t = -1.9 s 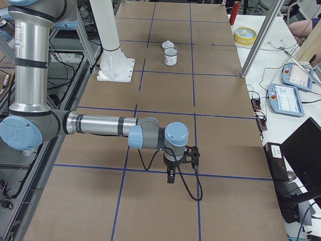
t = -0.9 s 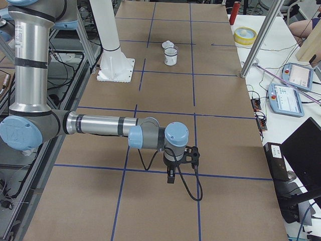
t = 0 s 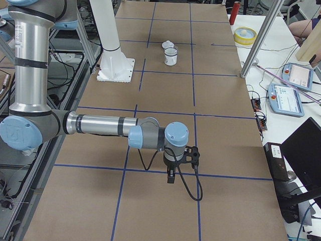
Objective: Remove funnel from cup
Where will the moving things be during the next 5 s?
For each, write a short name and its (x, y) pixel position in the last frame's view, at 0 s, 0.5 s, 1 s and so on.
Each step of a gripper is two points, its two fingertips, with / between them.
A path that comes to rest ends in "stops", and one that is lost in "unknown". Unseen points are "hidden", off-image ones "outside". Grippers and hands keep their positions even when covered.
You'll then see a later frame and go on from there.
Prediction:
robot's left gripper: outside outside outside (185, 14)/(188, 18) (180, 33)/(182, 37) (173, 42)/(175, 46) (170, 45)/(172, 49) (169, 46)/(171, 49) stops

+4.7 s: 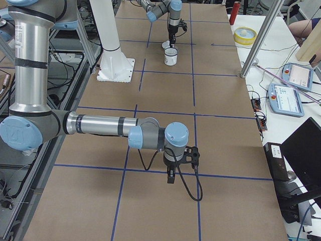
clear glass funnel: (172, 51) (172, 50) (172, 50) (175, 47) (184, 39) (193, 32) (201, 33) (209, 37) (216, 42) (212, 47) (208, 51)
robot's left gripper: (169, 47)/(170, 49) (169, 48)/(170, 49) (169, 48)/(170, 48) (170, 46)/(170, 46) (174, 39)/(174, 40) (186, 29)/(186, 29) (202, 29)/(202, 29) (212, 34)/(212, 34) (212, 40)/(212, 40) (207, 46)/(207, 46) (205, 49)/(205, 49)

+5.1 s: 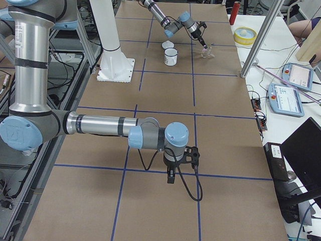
robot's left gripper: (204, 49)/(205, 50) (200, 44)/(202, 47) (185, 34)/(187, 37) (171, 36)/(173, 39) (165, 41)/(167, 46) (166, 42)/(167, 46) (166, 43)/(167, 46) (166, 43)/(167, 45) (168, 38)/(169, 40) (170, 38)/(171, 40) (171, 45)/(172, 48)

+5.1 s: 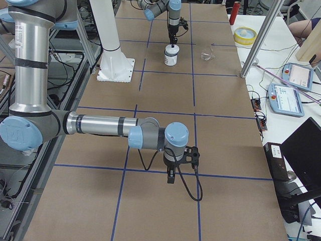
robot's left gripper: (170, 46)/(172, 49) (169, 48)/(170, 50) (169, 48)/(170, 50) (169, 48)/(170, 51) (169, 48)/(170, 51) (169, 47)/(171, 51) (171, 43)/(173, 49) (184, 25)/(185, 31) (193, 4)/(193, 10) outside outside

